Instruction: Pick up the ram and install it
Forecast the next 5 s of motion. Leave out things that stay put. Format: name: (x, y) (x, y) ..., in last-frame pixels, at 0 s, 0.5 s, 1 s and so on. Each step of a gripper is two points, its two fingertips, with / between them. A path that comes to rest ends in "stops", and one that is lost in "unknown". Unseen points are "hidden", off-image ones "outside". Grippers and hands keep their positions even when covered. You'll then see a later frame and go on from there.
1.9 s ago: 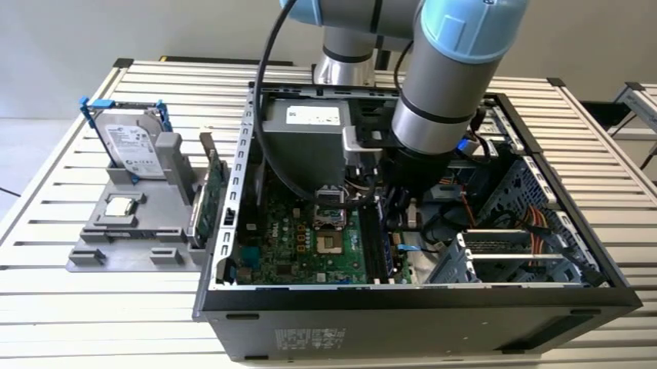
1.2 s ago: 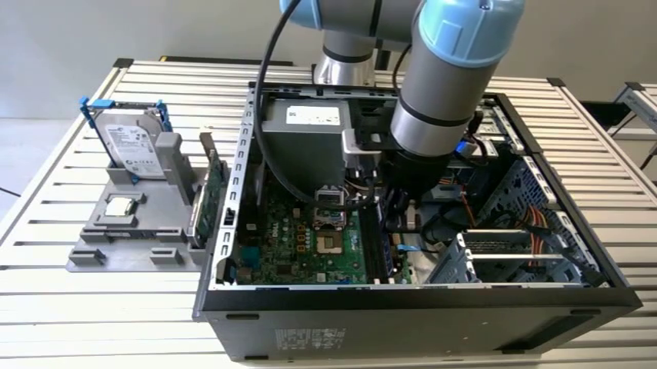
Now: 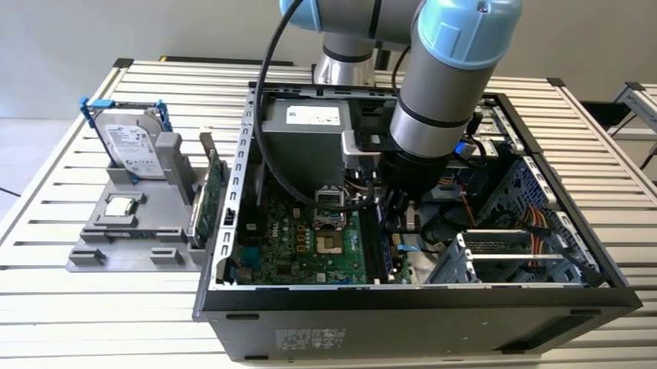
gripper: (386, 231)/(386, 231) (387, 229)/(387, 229) (389, 225)/(389, 225) (390, 221)/(390, 221) (392, 217)/(392, 217) (393, 214)/(393, 214) (394, 211)/(394, 211) (395, 208)/(395, 208) (395, 207)/(395, 207) stops

